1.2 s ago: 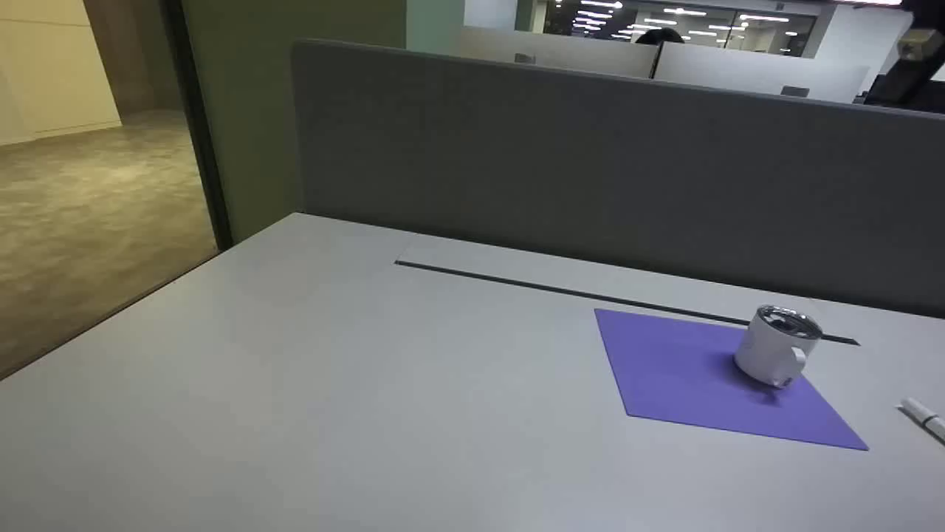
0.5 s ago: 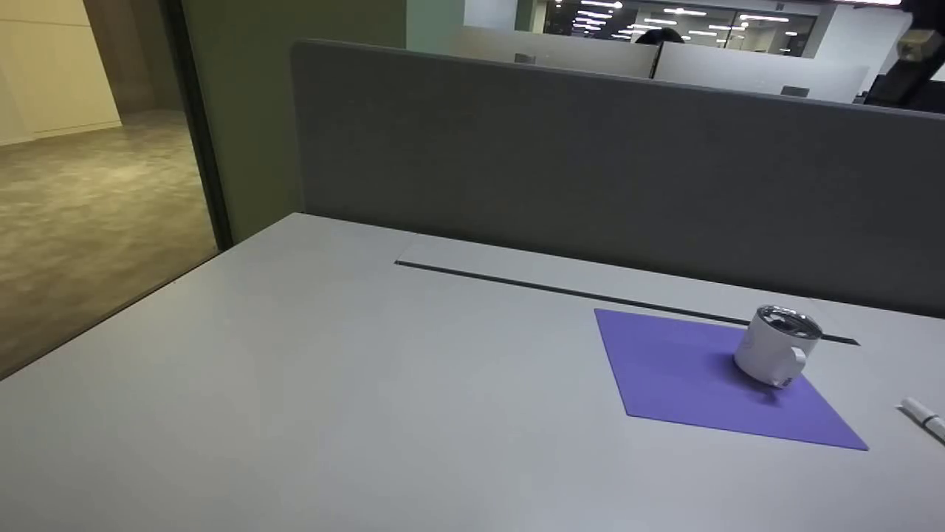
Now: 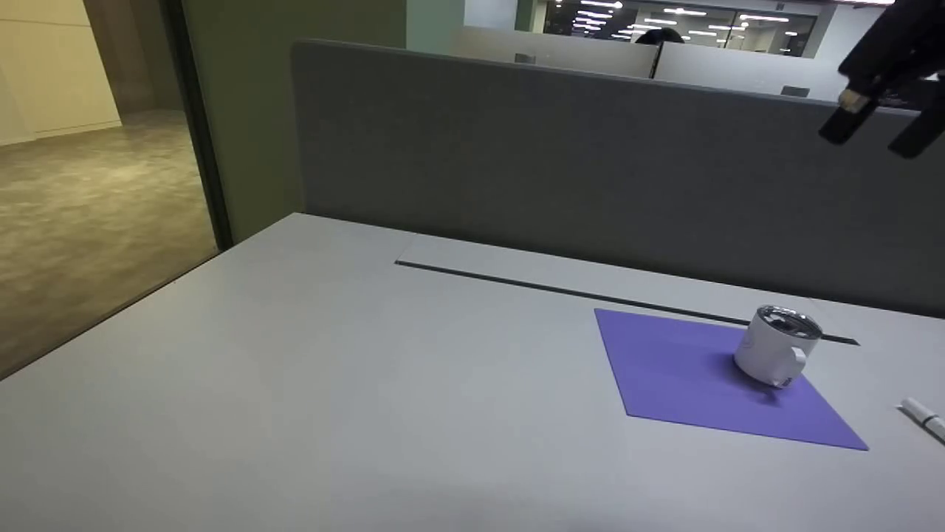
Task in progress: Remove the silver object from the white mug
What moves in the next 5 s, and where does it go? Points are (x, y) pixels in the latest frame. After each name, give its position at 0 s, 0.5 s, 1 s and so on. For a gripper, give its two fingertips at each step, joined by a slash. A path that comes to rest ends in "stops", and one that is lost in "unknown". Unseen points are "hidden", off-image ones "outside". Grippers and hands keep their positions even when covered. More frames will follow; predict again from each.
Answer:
black two-finger robot gripper: (831, 137)/(901, 152) (807, 219)/(836, 219) (827, 253)/(837, 247) (824, 260)/(835, 254) (822, 267)/(832, 262) (807, 281)/(817, 275) (786, 299)/(795, 295) (775, 316)/(785, 310) (774, 321)/(783, 315) (777, 322)/(781, 315) (786, 315)/(789, 307)

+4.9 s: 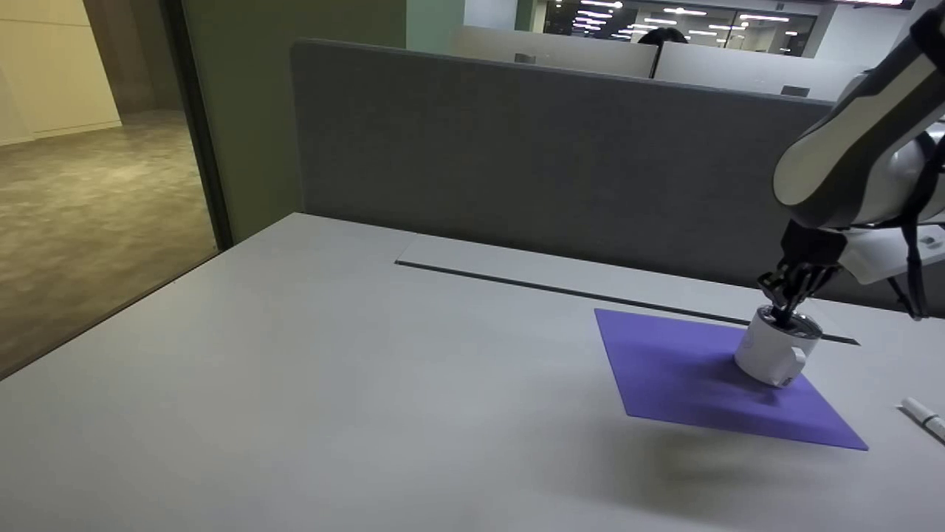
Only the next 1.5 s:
black two-finger robot gripper: (781, 324)/(778, 315) (799, 291)/(818, 284) (818, 259)/(858, 254) (830, 238)/(884, 233)

